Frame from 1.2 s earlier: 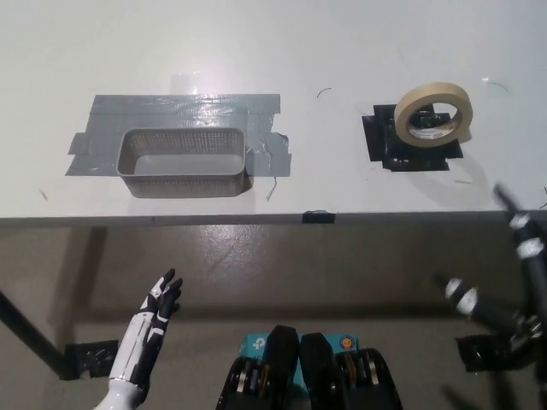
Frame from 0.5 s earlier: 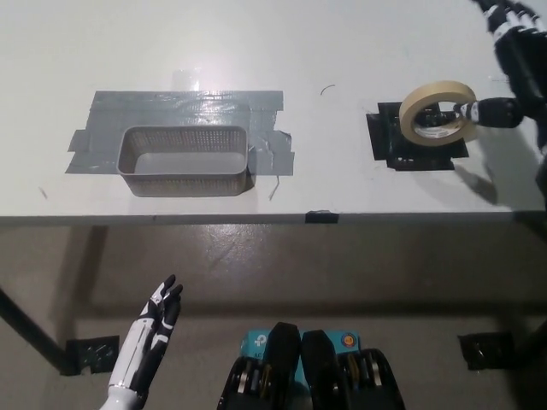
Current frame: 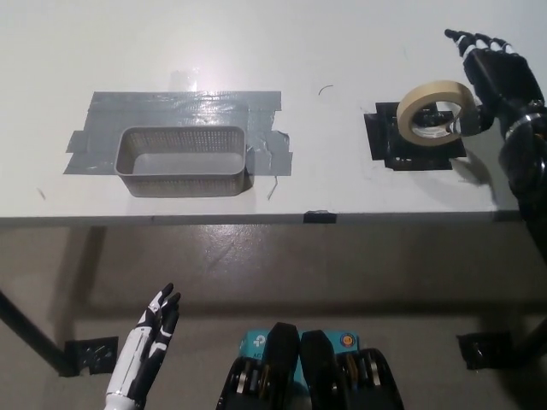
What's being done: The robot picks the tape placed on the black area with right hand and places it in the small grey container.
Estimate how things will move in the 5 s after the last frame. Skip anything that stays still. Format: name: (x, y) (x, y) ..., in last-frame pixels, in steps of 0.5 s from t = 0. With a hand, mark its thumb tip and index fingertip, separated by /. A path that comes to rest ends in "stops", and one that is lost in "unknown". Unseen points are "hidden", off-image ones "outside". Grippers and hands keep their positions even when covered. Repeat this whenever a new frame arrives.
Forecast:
beige masking tape roll: (436, 114) (436, 114) (436, 114) (435, 114) (428, 111) (396, 75) (296, 12) (177, 60) (175, 113) (198, 145) (203, 143)
left robot hand: (178, 305)/(172, 284) (176, 311)/(171, 286) (178, 313)/(174, 288) (177, 315)/(176, 287) (175, 315)/(176, 287) (177, 311)/(175, 284) (185, 306)/(180, 278) (198, 309)/(191, 278) (208, 304)/(201, 274) (208, 299)/(203, 269) (210, 296)/(203, 267)
right robot hand: (442, 128)/(445, 32) (434, 119)/(436, 26) (434, 121)/(435, 32) (431, 128)/(432, 56) (421, 107)/(418, 66) (395, 72)/(389, 35) (299, 11)/(287, 0) (186, 55)/(166, 10) (178, 115)/(157, 52) (208, 159)/(190, 71) (238, 146)/(215, 69)

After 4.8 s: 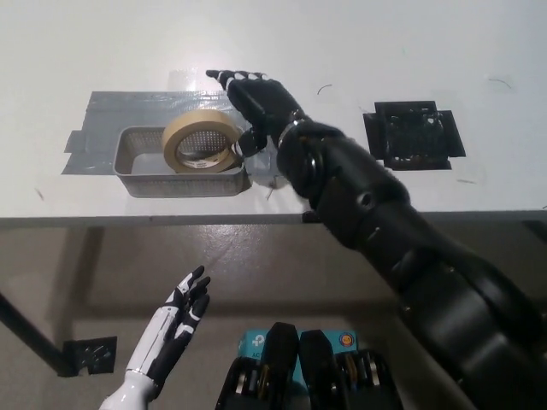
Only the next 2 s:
left robot hand: (209, 296)/(203, 266) (212, 297)/(203, 268) (204, 293)/(201, 272) (197, 298)/(195, 277) (190, 301)/(186, 278)
right robot hand: (229, 152)/(206, 73) (251, 136)/(229, 63) (349, 169)/(346, 75) (392, 293)/(412, 204) (397, 343)/(432, 261)

